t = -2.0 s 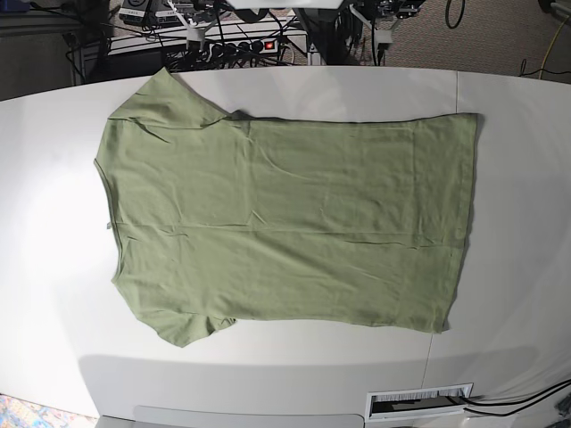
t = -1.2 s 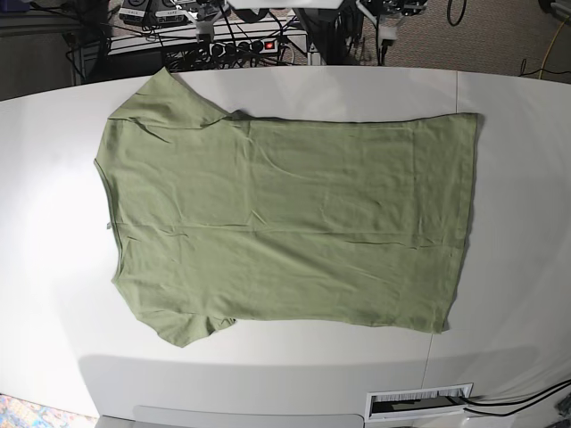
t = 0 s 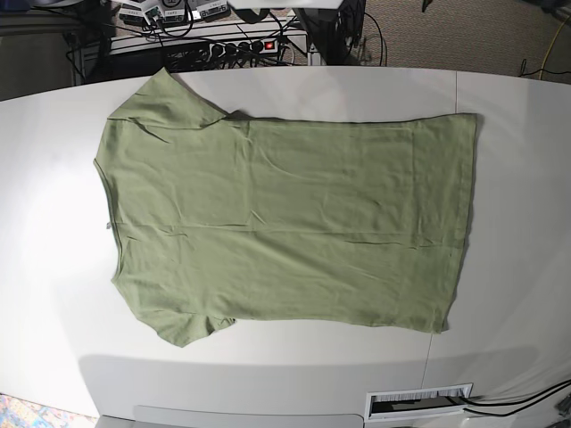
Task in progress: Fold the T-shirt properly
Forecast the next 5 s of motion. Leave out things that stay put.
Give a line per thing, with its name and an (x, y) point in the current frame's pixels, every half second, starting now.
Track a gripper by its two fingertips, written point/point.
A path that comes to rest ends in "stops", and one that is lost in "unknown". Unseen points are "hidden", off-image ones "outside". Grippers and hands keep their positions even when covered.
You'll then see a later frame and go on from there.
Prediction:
robot's left gripper: outside outside (429, 44)/(428, 42) (440, 104)/(439, 103) (465, 121)/(456, 102) (468, 129)/(460, 110) (441, 129)/(440, 126) (444, 114)/(443, 112) stops
robot's right gripper: outside (136, 13)/(136, 14) (114, 62)/(114, 62) (100, 96)/(100, 96) (105, 91)/(93, 102) (101, 95)/(89, 106) (89, 97)/(77, 108) (129, 64)/(114, 84) (147, 62)/(132, 83) (145, 68)/(131, 88) (157, 71)/(146, 87)

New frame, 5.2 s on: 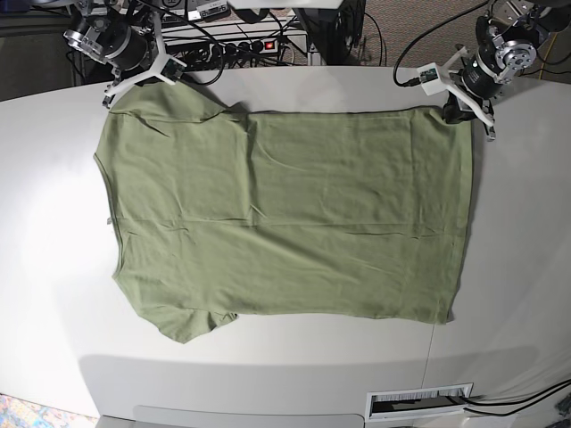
green T-shirt: (274, 210) (283, 195) (292, 184) (297, 196) (298, 210) (300, 214) (300, 215) (301, 214) (299, 203) (294, 188) (285, 158)
robot's left gripper: (443, 114)/(442, 113) (447, 96)/(446, 95) (469, 89)/(469, 88) (460, 155)/(460, 153) (464, 195)/(464, 194) (458, 201)/(457, 199) (458, 205)/(447, 191) (439, 178)/(439, 177) (444, 164)/(444, 163) (439, 139)/(438, 138) (429, 108)/(429, 107)
robot's right gripper: (154, 76)/(152, 79) (150, 69)/(149, 71) (149, 68)/(147, 71) (141, 130)/(139, 132) (146, 173)/(144, 174) (143, 191)/(141, 192) (145, 200)/(132, 208) (134, 188)/(133, 189) (133, 149)/(132, 150) (117, 111)/(116, 111) (110, 86)/(110, 87)

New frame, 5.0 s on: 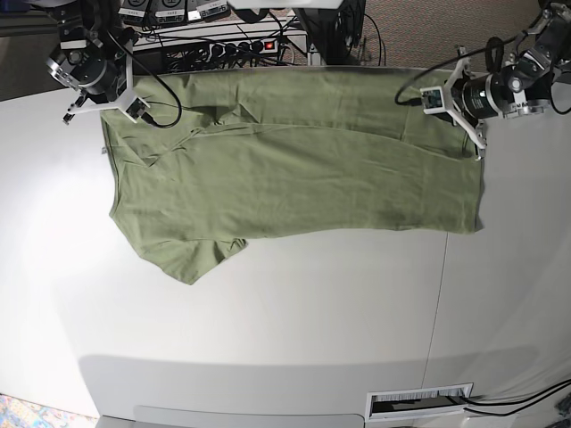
robot's left gripper: (429, 108)/(429, 107) (444, 181)/(444, 181) (481, 234)/(470, 219) (482, 229)/(469, 217) (465, 225)/(454, 215) (447, 215)/(446, 214) (443, 224)/(442, 223) (453, 210)/(452, 208) (449, 191)/(448, 189) stops
robot's right gripper: (110, 86)/(110, 87) (104, 120)/(104, 120) (107, 133)/(98, 140) (107, 133)/(98, 140) (107, 133)/(98, 140) (95, 184)/(86, 190) (94, 224)/(76, 229) (128, 256)/(112, 264) (139, 253)/(124, 260) (151, 245)/(136, 252) (139, 243)/(138, 243)

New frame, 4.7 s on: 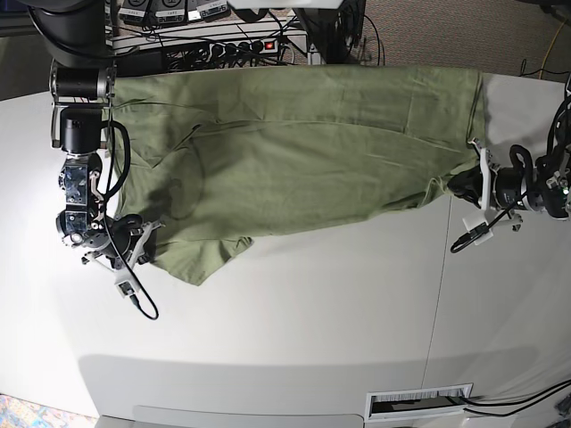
green T-shirt: (282, 152) (279, 152) (269, 140) (261, 132) (256, 134) (254, 134) (260, 123) (263, 119) (264, 119) (264, 119) (266, 124)
robot's left gripper: (449, 191)/(449, 189) (457, 196)/(456, 194) (474, 182)/(473, 181) (466, 117)/(466, 116) (462, 113)/(461, 112) (461, 114)/(461, 113) (463, 107)/(462, 106) (467, 113)/(463, 105) (446, 120)/(442, 106) (428, 92)/(427, 89) (435, 110)/(434, 109)
robot's right gripper: (144, 246)/(143, 247) (137, 256)/(136, 256) (115, 226)/(113, 226) (120, 210)/(119, 211) (124, 240)/(122, 241) (130, 240)/(129, 241) (122, 204)/(121, 205) (122, 185)/(116, 190) (159, 176)/(146, 187) (153, 170)/(148, 174) (151, 167)/(150, 168)

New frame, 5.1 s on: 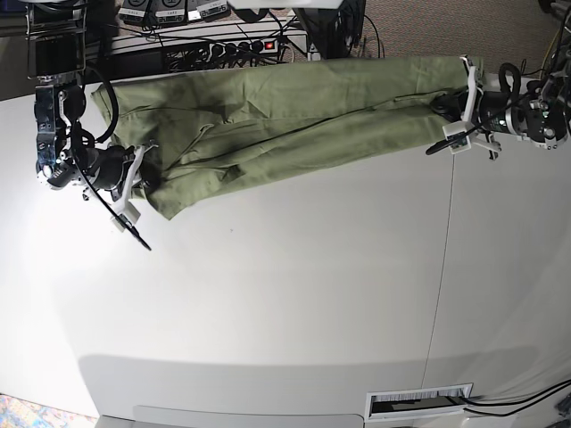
green T-shirt: (266, 126) (268, 146) (271, 154) (274, 160) stops
robot's left gripper: (434, 113)/(433, 112) (422, 142)/(421, 141) (432, 172)/(431, 171) stops
robot's right gripper: (151, 168)/(150, 169) (141, 183)/(140, 183) (136, 196)/(134, 197) (141, 212)/(130, 220) (156, 242)/(145, 249) (148, 228)/(144, 230) (169, 207)/(169, 207) (160, 219)/(146, 229) (144, 213)/(129, 222) (151, 204)/(150, 205) (167, 179)/(166, 179)

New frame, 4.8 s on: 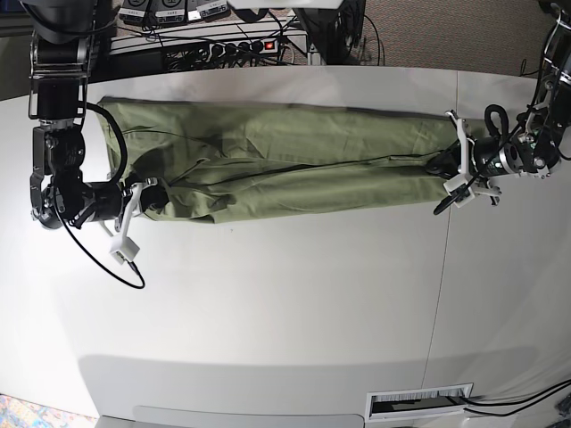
robot's left gripper: (430, 173)/(429, 172) (431, 175)/(430, 174) (431, 175)/(430, 174) (430, 176)/(429, 175) (439, 194)/(430, 178) (482, 219)/(469, 208) (494, 190)/(483, 187) (492, 184)/(483, 184) (464, 184)/(456, 183) (447, 176)/(445, 175) (422, 189)/(420, 187)
robot's right gripper: (163, 189)/(162, 189) (154, 177)/(153, 177) (136, 177)/(125, 183) (174, 197)/(171, 199) (162, 182)/(161, 182) stops

